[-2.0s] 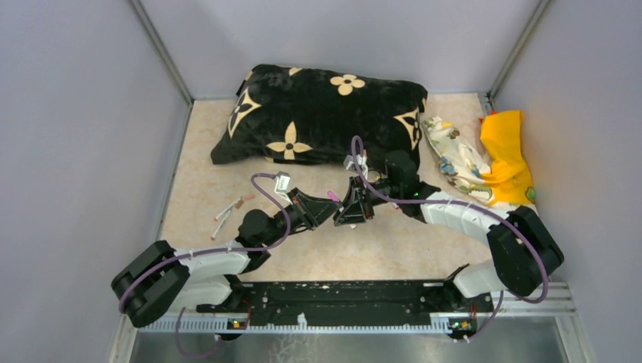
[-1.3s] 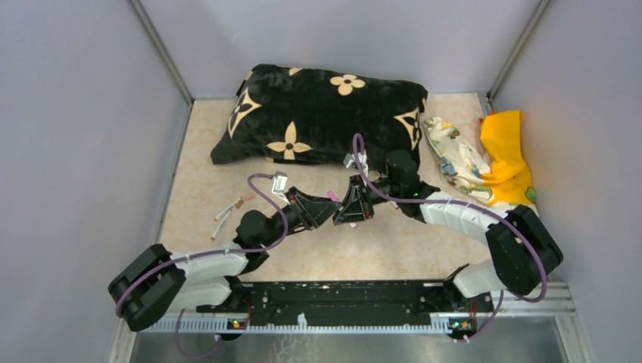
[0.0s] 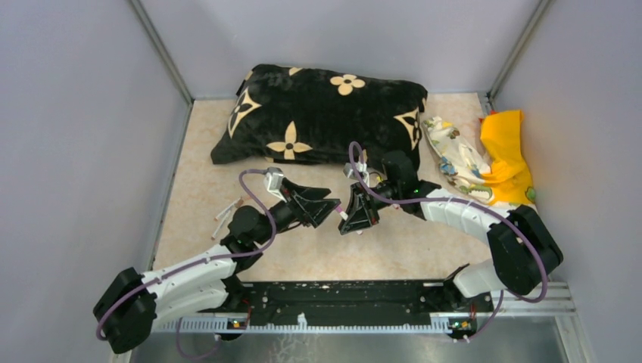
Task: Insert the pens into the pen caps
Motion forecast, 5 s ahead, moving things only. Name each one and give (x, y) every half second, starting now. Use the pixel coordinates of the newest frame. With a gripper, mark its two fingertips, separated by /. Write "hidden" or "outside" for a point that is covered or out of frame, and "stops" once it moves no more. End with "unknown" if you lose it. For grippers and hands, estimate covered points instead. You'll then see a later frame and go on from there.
white pen with pink cap: (347, 218) (347, 217) (351, 217) (361, 222) (372, 225) (370, 223) (370, 217) (366, 210) (364, 205) (363, 198) (363, 196)
robot's left gripper: (330, 190)/(340, 200) (341, 197)/(344, 200) (346, 201)/(347, 201) (360, 201)/(360, 202) (369, 210)/(369, 211) (363, 204)/(364, 205) (368, 200)/(368, 201) (360, 200)/(367, 207) (343, 198)/(353, 207) (353, 221)/(362, 236) (369, 209)/(376, 218)
robot's right gripper: (340, 231)/(339, 229) (339, 230)/(339, 228) (342, 229)/(341, 228) (350, 229)/(350, 228) (358, 229)/(358, 228) (354, 225)/(354, 224) (356, 223)/(355, 221) (353, 217)/(353, 216) (352, 211)/(351, 210) (349, 204)/(349, 202) (349, 201)/(348, 200)

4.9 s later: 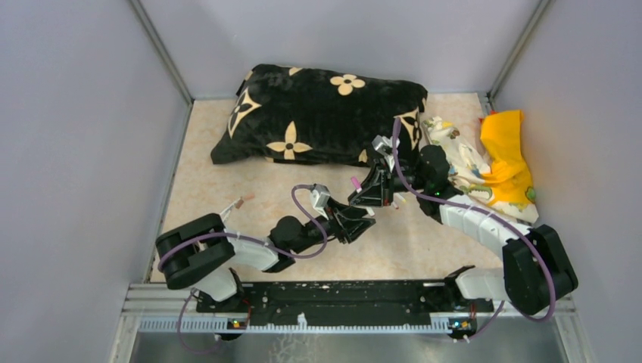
white pen with pink cap: (363, 197) (363, 194) (360, 194) (356, 194) (355, 196) (356, 202) (357, 206) (357, 206) (358, 207) (364, 213) (367, 213)
robot's left gripper: (369, 211)/(375, 220) (374, 209)/(374, 209) (368, 209)/(368, 209) (366, 207)/(366, 208) (359, 208)/(366, 219) (340, 204)/(352, 226) (337, 179)/(349, 187) (350, 186)/(355, 190) (356, 191)/(357, 192) (364, 199)/(365, 200) (367, 198)/(367, 198)
robot's right gripper: (349, 201)/(348, 200) (348, 200)/(348, 198) (349, 205)/(348, 199) (347, 204)/(347, 202) (348, 204)/(347, 203) (349, 212)/(349, 211) (350, 216)/(350, 215) (350, 215)/(349, 214) (350, 216)/(350, 215) (357, 221)/(356, 220) (358, 219)/(358, 218)

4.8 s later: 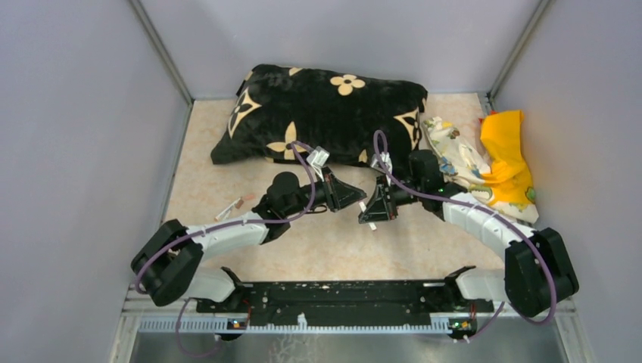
white pen with pink cap: (366, 213) (368, 214) (370, 216) (372, 217) (374, 217) (375, 216) (377, 215) (373, 210) (368, 201) (370, 194) (380, 197)
robot's left gripper: (366, 197)/(366, 197) (369, 201)/(370, 201) (371, 205)/(372, 205) (372, 205)/(373, 206) (368, 206)/(369, 206) (370, 203)/(370, 203) (371, 203)/(371, 203) (370, 200)/(370, 200) (362, 213)/(370, 219) (340, 216)/(355, 228) (314, 207)/(334, 216)
robot's right gripper: (358, 217)/(358, 216) (361, 220)/(360, 220) (363, 223)/(363, 222) (363, 223)/(363, 222) (364, 221)/(364, 221) (367, 216)/(367, 216) (368, 216)/(368, 216) (368, 214)/(368, 213) (359, 201)/(359, 200) (360, 187)/(361, 186) (374, 197)/(375, 197)

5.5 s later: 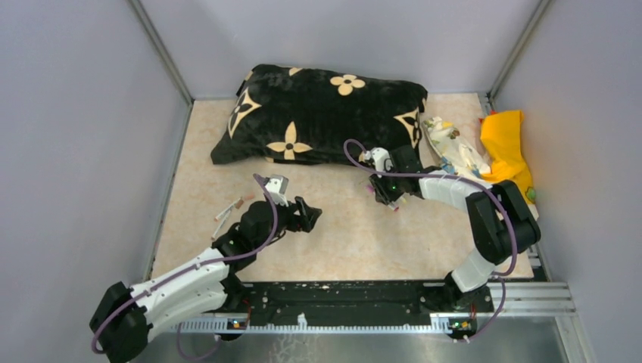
white pen with tan tip: (228, 209) hidden hidden hidden hidden hidden (231, 192) (231, 191) (233, 192) (253, 193) (286, 194)
robot's left gripper: (299, 204)/(320, 210) (278, 179)/(298, 181) (238, 188)/(252, 193) (228, 192)/(237, 196) (227, 198)/(234, 200) (229, 202)/(235, 204) (233, 192)/(233, 192) (236, 183)/(238, 184) (239, 184)/(239, 184) (238, 179)/(238, 179) (269, 173)/(269, 173)
robot's right gripper: (376, 199)/(381, 195) (370, 189)/(375, 180) (367, 196)/(370, 186) (366, 196)/(369, 186) (366, 195)/(369, 186) (365, 195)/(368, 186) (365, 195)/(368, 186) (365, 195)/(368, 186) (365, 195)/(368, 186) (366, 195)/(369, 186) (365, 202)/(366, 190)

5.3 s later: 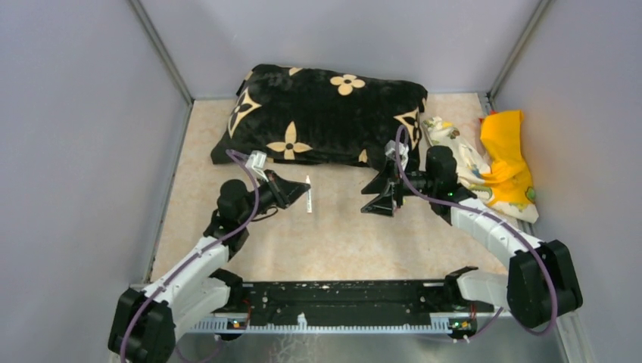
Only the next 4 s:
white pen with tan tip: (309, 195) (328, 191) (348, 188) (350, 192) (352, 201) (353, 203) (352, 201) (352, 197) (357, 193)
robot's left gripper: (308, 184)/(308, 184) (342, 186)/(342, 186) (347, 181)/(347, 181) (334, 180)/(346, 185) (333, 186)/(347, 201) (352, 196)/(354, 198) (353, 196)/(354, 196) (351, 191)/(351, 191) (337, 191)/(345, 198)
robot's right gripper: (361, 208)/(361, 193) (350, 204)/(351, 192) (344, 203)/(346, 199) (346, 199)/(346, 198) (351, 213)/(351, 212) (352, 217)/(351, 216) (351, 213)/(348, 209) (347, 211)/(346, 209) (349, 208)/(349, 207)

